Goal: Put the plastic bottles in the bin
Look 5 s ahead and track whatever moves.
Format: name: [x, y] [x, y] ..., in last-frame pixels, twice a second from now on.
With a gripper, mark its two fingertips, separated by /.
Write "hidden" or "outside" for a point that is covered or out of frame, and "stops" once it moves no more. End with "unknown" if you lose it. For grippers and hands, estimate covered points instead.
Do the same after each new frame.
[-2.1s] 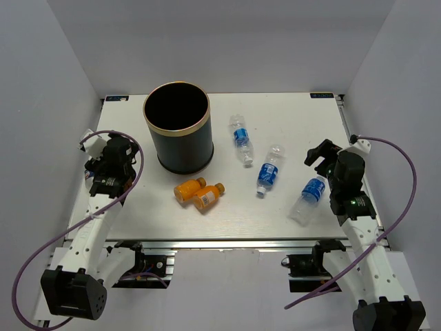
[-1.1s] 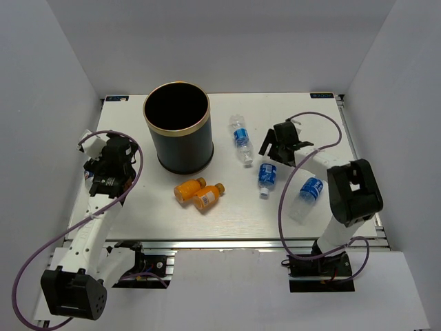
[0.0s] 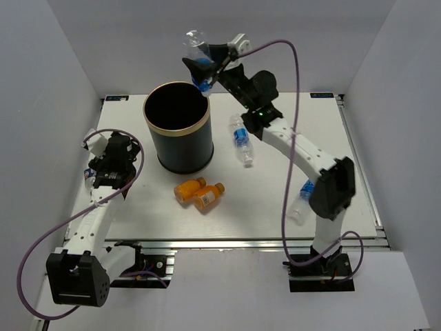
clear bottle with blue label: [199, 64] [180, 100] [188, 125] [186, 128] [192, 123] [194, 117] [195, 119] hidden [186, 122] stops
clear bottle with blue label: [305, 197] [305, 197] [307, 198] [305, 200] [305, 200] [304, 200] [305, 200] [305, 200] [305, 200] [302, 186] [261, 139]
small clear bottle with black cap: [91, 177] [91, 177] hidden hidden [98, 157] [119, 101] [158, 85] [170, 117] hidden hidden hidden
robot's left gripper: [112, 164]/[127, 145] [103, 171]/[117, 151] [78, 174]/[91, 156] [86, 186]/[98, 170] [95, 175]/[104, 162] [100, 90]/[112, 78] [159, 80]/[180, 72] [142, 71]/[166, 62] [100, 151]/[116, 131] [110, 163]/[126, 144] [114, 164]/[129, 145]
robot's right gripper: [184, 57]/[198, 44] [158, 81]/[174, 62] [210, 92]/[231, 76] [229, 128]/[249, 118] [247, 147]/[268, 142] [264, 153]/[286, 153] [275, 160]/[296, 162] [298, 176]/[320, 185] [309, 183]/[329, 195] [303, 184]/[313, 190] [258, 131]/[268, 126]

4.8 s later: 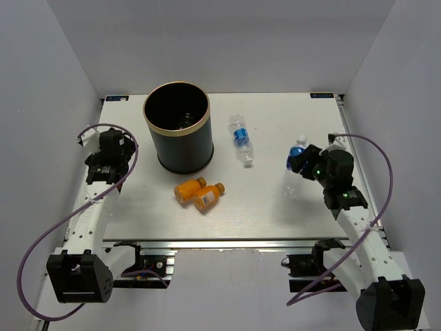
clear bottle with blue label: [295, 166] [214, 101] [182, 93] [176, 114] [177, 123] stops
orange juice bottle: [189, 189] [189, 189] [189, 189] [189, 189] [189, 189] [189, 189] [190, 189] [193, 188] [199, 192] [203, 199] [204, 202]
orange juice bottle: [208, 196] [208, 196] [208, 196] [208, 196] [208, 196] [208, 196] [208, 196] [208, 196] [229, 202] [240, 182] [235, 169]
robot's left gripper: [113, 163]/[128, 144] [120, 163]/[135, 146] [125, 162]/[141, 146] [128, 164]/[143, 147] [136, 177]/[149, 159] [164, 198]/[178, 182] [174, 203]/[186, 185] [180, 199]/[191, 180] [180, 199]/[191, 181] [172, 199]/[185, 181] [168, 196]/[182, 179]
robot's right gripper: [289, 159]/[301, 162] [202, 99]/[208, 84] [167, 91]/[174, 77] [171, 84]/[185, 65] [223, 103]/[244, 91] [266, 128]/[287, 127] [274, 142]/[295, 144] [276, 148]/[297, 150] [278, 149]/[299, 152] [264, 160]/[283, 155] [243, 177]/[255, 160]

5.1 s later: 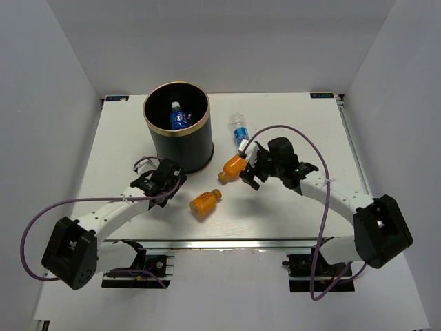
orange juice bottle: [205, 202] [204, 201] [205, 202] [204, 201] [205, 201] [205, 201] [205, 201] [208, 204] [217, 187] [210, 112] [192, 110]
orange juice bottle: [234, 168] [230, 166] [225, 159] [222, 158] [222, 130] [185, 95] [196, 120] [196, 123] [196, 123] hidden hidden
robot's left gripper: [167, 196]/[182, 179] [165, 195]/[179, 178] [161, 195]/[176, 178] [160, 196]/[175, 179] [151, 188]/[168, 172] [157, 188]/[176, 175] [185, 184]/[203, 181] [195, 201]/[215, 204] [202, 198]/[217, 201] [213, 125]/[231, 126] [164, 105]/[187, 97]
robot's right gripper: [242, 179]/[251, 160] [238, 174]/[234, 152] [229, 170]/[223, 153] [227, 165]/[223, 151] [218, 142]/[224, 123] [173, 91]/[187, 69] [188, 107]/[202, 85] [220, 130]/[237, 109] [245, 135]/[267, 119] [265, 126]/[291, 118] [265, 125]/[291, 118]

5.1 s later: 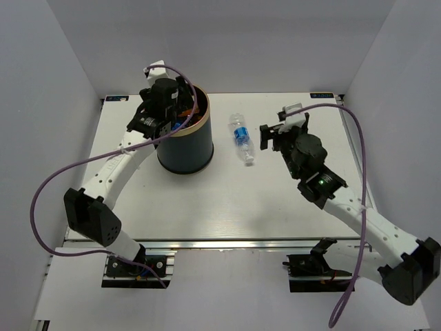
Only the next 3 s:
clear bottle with blue label: [242, 139] [242, 139] [245, 140] [245, 116] [188, 59] [165, 121] [161, 125]
orange juice bottle: [188, 114] [190, 119] [191, 121] [191, 121] [191, 121] [192, 123] [188, 126]
robot's left gripper: [163, 104]/[186, 96] [125, 136]/[146, 121] [107, 166]/[124, 145] [110, 167]/[127, 146] stops
robot's right gripper: [261, 125]/[287, 118] [247, 118]/[267, 111] [235, 137]/[253, 133] [235, 121]/[247, 119] [177, 60]/[189, 45] [159, 82]/[175, 65] [255, 108]/[278, 103]

